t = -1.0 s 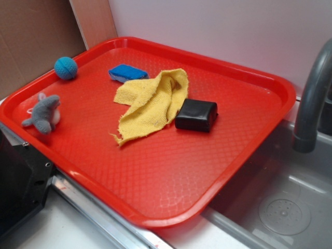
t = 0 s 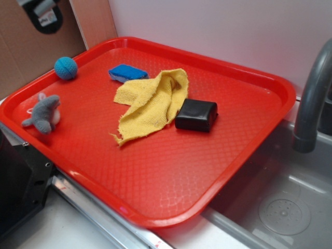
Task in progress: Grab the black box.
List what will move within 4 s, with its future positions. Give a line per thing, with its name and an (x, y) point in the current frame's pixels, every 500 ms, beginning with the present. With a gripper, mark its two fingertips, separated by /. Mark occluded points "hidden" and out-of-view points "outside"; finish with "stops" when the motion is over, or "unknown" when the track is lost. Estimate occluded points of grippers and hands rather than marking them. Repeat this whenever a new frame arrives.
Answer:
black box: (196, 115) (196, 115) (196, 115) (196, 115) (196, 115) (196, 115) (196, 116) (186, 107) (138, 60)
robot's right gripper: (43, 3)/(61, 24) (107, 17)/(107, 43) (165, 45)/(160, 72) (198, 72)/(190, 100) (212, 92)/(203, 121) (210, 105)/(201, 134) (211, 112)/(202, 141) (196, 109)/(193, 137) (140, 54)/(153, 76)

